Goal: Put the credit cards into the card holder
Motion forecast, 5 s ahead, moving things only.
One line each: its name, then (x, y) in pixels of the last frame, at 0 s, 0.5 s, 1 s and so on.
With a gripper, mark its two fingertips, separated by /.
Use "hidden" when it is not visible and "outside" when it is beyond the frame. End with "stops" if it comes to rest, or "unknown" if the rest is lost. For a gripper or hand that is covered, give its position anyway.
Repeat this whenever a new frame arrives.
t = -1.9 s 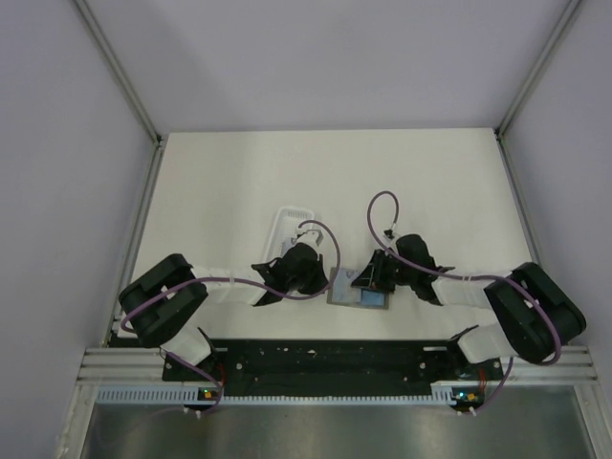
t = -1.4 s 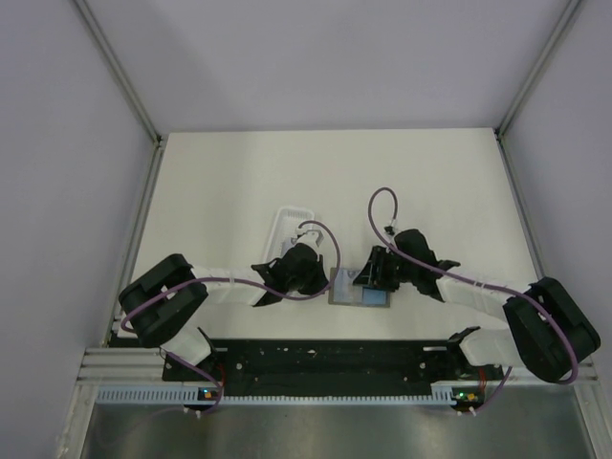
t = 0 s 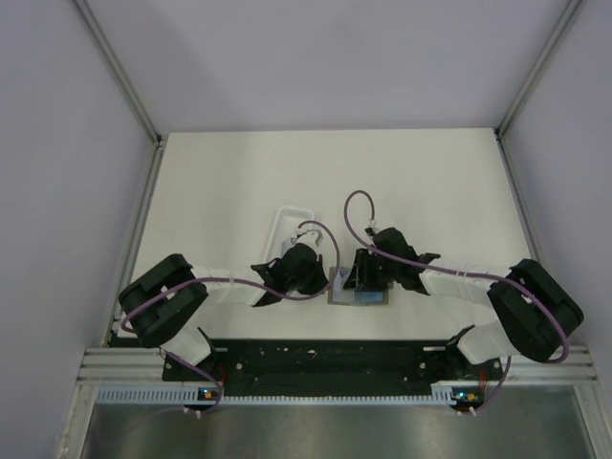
robot's left gripper: (329, 285)/(329, 285) (325, 287)/(325, 287) (316, 258)/(319, 258) (256, 256)/(268, 254) (249, 281)/(262, 277) (256, 289)/(267, 286) (258, 288)/(268, 285) (258, 288)/(268, 286) (264, 287)/(264, 287) (266, 283)/(266, 283) (267, 279)/(267, 279)
robot's right gripper: (344, 287)/(352, 288) (355, 275)/(366, 275) (358, 268)/(369, 267) (303, 253)/(313, 248) (272, 260)/(281, 251) (275, 272)/(283, 263) (274, 277)/(281, 267) (277, 287)/(280, 282) (278, 285)/(283, 279) (281, 272)/(289, 263) (281, 269)/(288, 260)

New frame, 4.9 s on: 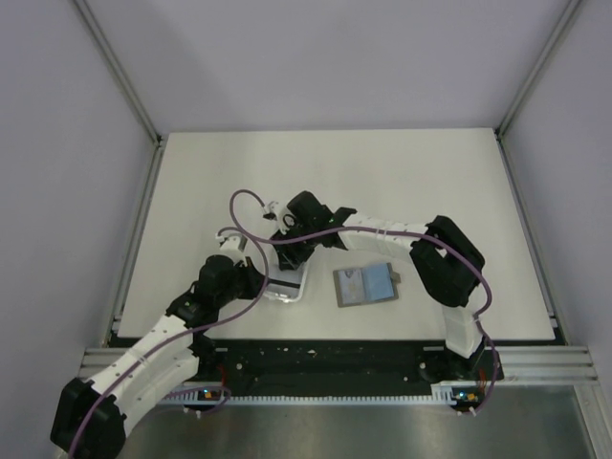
white plastic tray: (289, 254) (290, 249) (292, 245) (292, 247) (289, 254) (287, 248) (287, 246) (287, 245) (286, 240) stops
grey card with black stripe: (284, 278) (284, 277) (284, 277) (286, 280) (282, 285) (277, 288) (276, 288) (277, 287) (280, 282) stops
robot's right gripper: (281, 269)/(288, 259) (282, 280)/(285, 275) (281, 288)/(284, 282) (283, 272)/(289, 262) (284, 284)/(287, 276) (281, 291)/(284, 286) (278, 296)/(281, 291) (277, 295)/(281, 286) (269, 281)/(275, 272) (282, 253)/(292, 243) (312, 260)/(324, 259)

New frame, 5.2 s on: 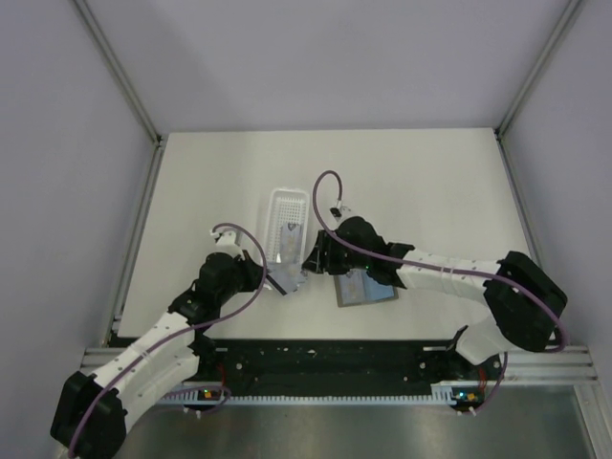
silver credit card: (291, 274) (289, 274) (286, 276) (298, 262) (311, 253) (318, 250) (308, 262) (312, 268) (322, 284) (336, 303) (343, 305)
grey card with black stripe: (281, 279) (281, 279) (281, 281) (282, 277) (284, 270) (286, 265) stops
robot's left gripper: (264, 269)/(264, 269) (265, 269)/(265, 269) (265, 269)/(265, 269) (264, 271)/(264, 271) (253, 260)/(277, 255) (271, 239)/(289, 244) (289, 248)/(293, 252) (299, 256)/(299, 256) (313, 270)/(313, 270) (334, 292)/(334, 292) (345, 291)/(345, 291)
robot's right gripper: (304, 265)/(314, 265) (300, 270)/(306, 270) (302, 273)/(302, 273) (317, 251)/(317, 251) (337, 239)/(337, 239) (330, 251)/(330, 251) (323, 261)/(323, 261) (327, 261)/(328, 261) (346, 280)/(349, 263) (353, 298)/(354, 284) (353, 302)/(354, 292)

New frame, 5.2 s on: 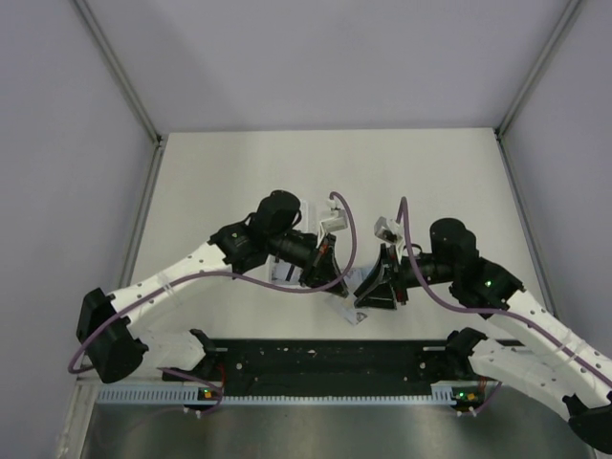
silver credit card: (346, 305) (347, 304) (349, 305) (351, 300) (362, 273) (353, 268) (348, 264) (348, 267) (357, 265) hidden hidden
robot's left gripper: (348, 293)/(348, 293) (349, 292)/(349, 292) (350, 293)/(350, 293) (350, 284)/(350, 299) (323, 244)/(334, 262) (332, 249)/(338, 261) (344, 257)/(344, 261) (347, 264)/(347, 264) (348, 263)/(348, 267) (346, 263)/(354, 268) (344, 272)/(354, 276)
robot's right gripper: (354, 302)/(354, 294) (353, 303)/(353, 298) (351, 305)/(351, 302) (350, 299)/(350, 299) (368, 267)/(368, 267) (357, 261)/(357, 261) (351, 260)/(351, 260) (349, 263)/(349, 262) (351, 264)/(351, 264) (387, 266)/(387, 266) (396, 277)/(396, 277)

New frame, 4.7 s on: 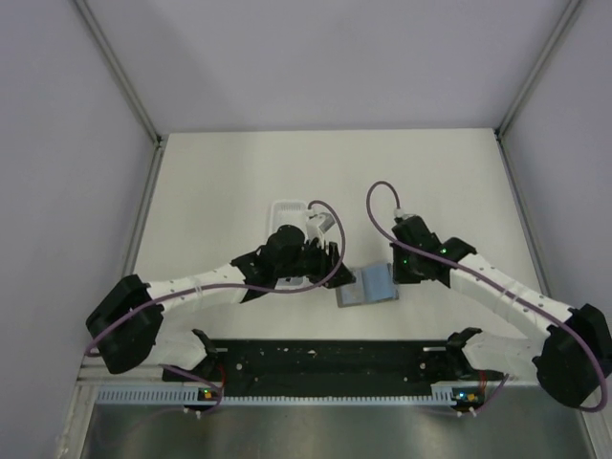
grey card holder with blue pockets: (366, 285) (366, 285) (364, 286) (361, 285) (360, 285) (360, 285) (360, 285) (356, 286) (355, 286) (354, 287) (350, 287)
silver credit card: (351, 286) (351, 286) (348, 287) (346, 286) (344, 286) (344, 286) (344, 286) (341, 287) (340, 287) stops
silver credit card: hidden hidden hidden hidden hidden hidden hidden (385, 283) (379, 271) (376, 285) (374, 286)
robot's left gripper: (345, 273)/(354, 277) (345, 273)/(354, 276) (359, 280)/(364, 282) (373, 282)/(376, 284) (381, 280)/(384, 281) (383, 283)/(383, 283) (372, 286)/(372, 286) (357, 291)/(357, 291) (356, 291)/(356, 291) (356, 291)/(356, 291) (344, 289)/(344, 289)
robot's right gripper: (395, 277)/(395, 277) (396, 278)/(396, 278) (390, 277)/(390, 277) (387, 281)/(387, 281) (386, 282)/(386, 282) (386, 282)/(386, 282) (387, 282)/(387, 282) (387, 282)/(387, 282) (378, 264)/(378, 264) (375, 285)/(375, 285) (373, 285)/(373, 285)

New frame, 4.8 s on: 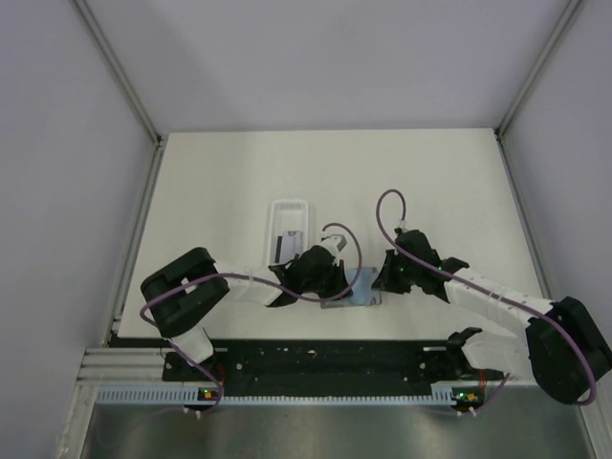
white plastic tray: (288, 244) (288, 244) (288, 244) (288, 244) (288, 244) (288, 244) (275, 242) stops
silver credit card: (374, 286) (374, 286) (368, 284) (350, 289) (349, 284) (363, 274) (364, 278) (359, 284) (356, 286) stops
silver credit card: (292, 250) (292, 250) (292, 250) hidden hidden (292, 250) (278, 248) stops
robot's left gripper: (351, 291)/(351, 291) (333, 277)/(333, 277) (324, 281)/(324, 281) (315, 273)/(315, 273) (313, 276)/(313, 276) (316, 287)/(316, 287) (288, 281)/(288, 281) (313, 283)/(313, 283) (317, 289)/(317, 289) stops
robot's right gripper: (374, 286)/(374, 286) (373, 286)/(373, 286) (367, 280)/(367, 280) (344, 285)/(344, 285) (347, 281)/(347, 281) (361, 268)/(361, 268) (362, 273)/(362, 273) (357, 282)/(357, 282) stops

